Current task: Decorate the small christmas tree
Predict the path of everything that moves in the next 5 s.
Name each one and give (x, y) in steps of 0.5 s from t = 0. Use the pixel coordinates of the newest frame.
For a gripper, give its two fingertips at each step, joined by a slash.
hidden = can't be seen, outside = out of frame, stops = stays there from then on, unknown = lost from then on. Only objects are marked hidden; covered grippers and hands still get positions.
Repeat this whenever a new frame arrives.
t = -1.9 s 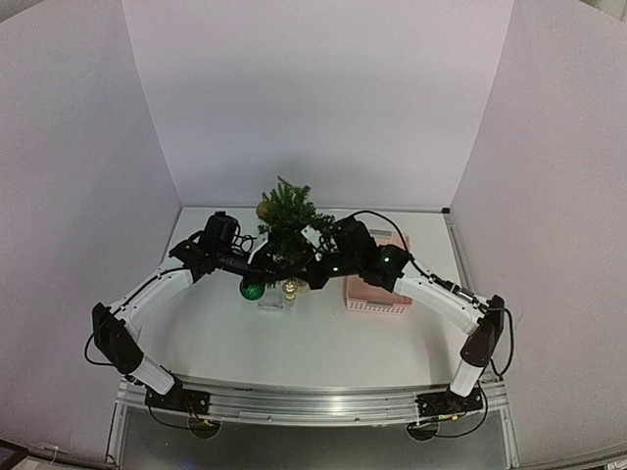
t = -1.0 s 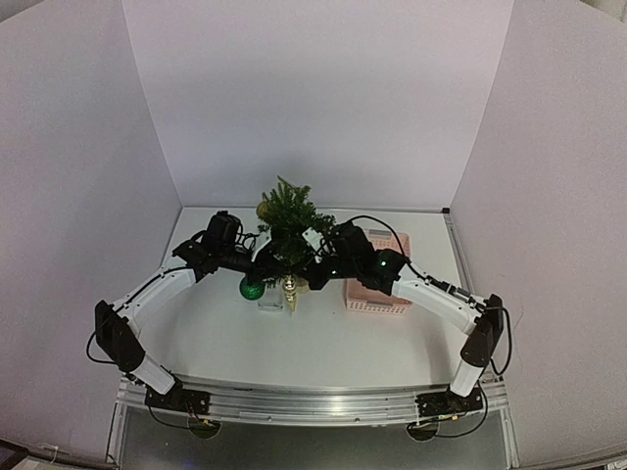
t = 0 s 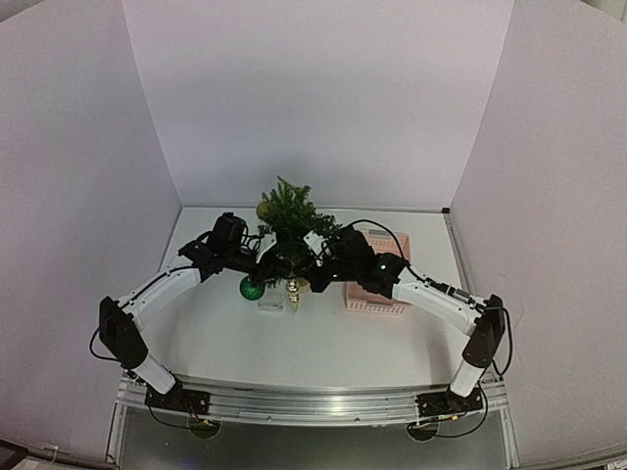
left gripper: (291, 274)/(291, 272) (292, 274)/(292, 272) (292, 274)/(292, 272) (292, 276)/(291, 270) (284, 270)/(281, 258) (275, 262)/(270, 246) (264, 251)/(255, 231) (245, 239)/(229, 223) (243, 235)/(227, 220) (242, 232)/(227, 217) (241, 229)/(227, 214)
right gripper: (296, 275)/(296, 273) (296, 278)/(297, 273) (288, 281)/(293, 272) (295, 280)/(300, 269) (328, 269)/(333, 257) (364, 255)/(370, 245) (387, 253)/(394, 246) (375, 264)/(388, 266) (376, 264)/(387, 267) (378, 264)/(386, 266) (379, 259)/(385, 260)

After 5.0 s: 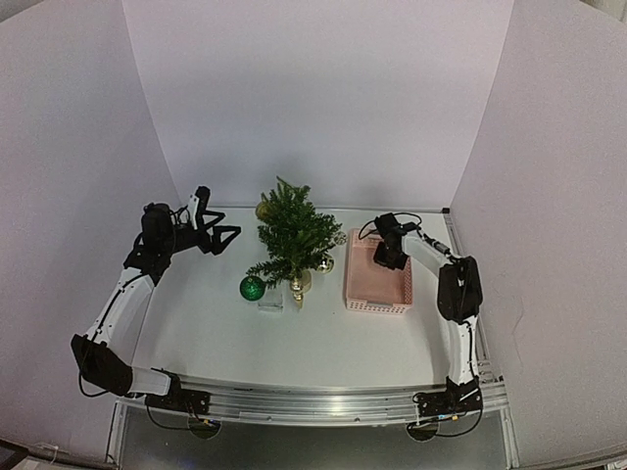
gold star tree topper: hidden (389, 166) (299, 176) (281, 179) (278, 180) (276, 181) (276, 182) (276, 183) (278, 181) (286, 184) (291, 184)
left gripper: (241, 229)/(226, 214) (246, 223)/(237, 207) (262, 211)/(258, 193) (268, 200)/(266, 189) (272, 198)/(271, 190) (275, 197)/(274, 192) (276, 198)/(276, 195) (276, 199)/(276, 196) (276, 195)/(276, 192) (284, 196)/(284, 193) (289, 195)/(289, 192)
right gripper: (379, 263)/(385, 265) (381, 191)/(386, 188) (295, 197)/(300, 194) (277, 198)/(282, 196) (275, 200)/(279, 198) (273, 201)/(278, 199) (271, 203)/(278, 200) (268, 211)/(281, 205) (277, 215)/(294, 206) (322, 213)/(335, 205) (351, 211)/(361, 205)

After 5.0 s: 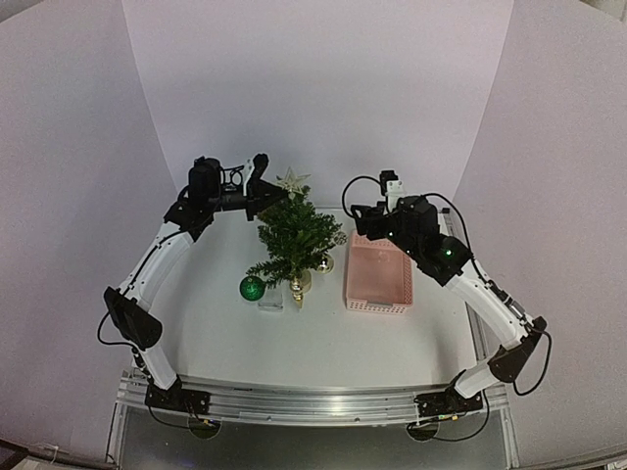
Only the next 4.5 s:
left gripper: (289, 195)/(289, 192) (295, 196)/(295, 193) (294, 192)/(294, 189) (295, 194)/(295, 191) (294, 199)/(293, 193) (293, 204)/(292, 195) (286, 208)/(283, 191) (241, 215)/(225, 197) (208, 255)/(194, 249) (189, 282)/(179, 284)
right gripper: (351, 211)/(361, 205) (350, 216)/(360, 210) (350, 218)/(360, 211) (350, 219)/(360, 212) (350, 219)/(360, 212) (350, 219)/(360, 212) (350, 219)/(360, 212) (399, 237)/(406, 226) (418, 274)/(424, 266) (427, 298)/(432, 292)

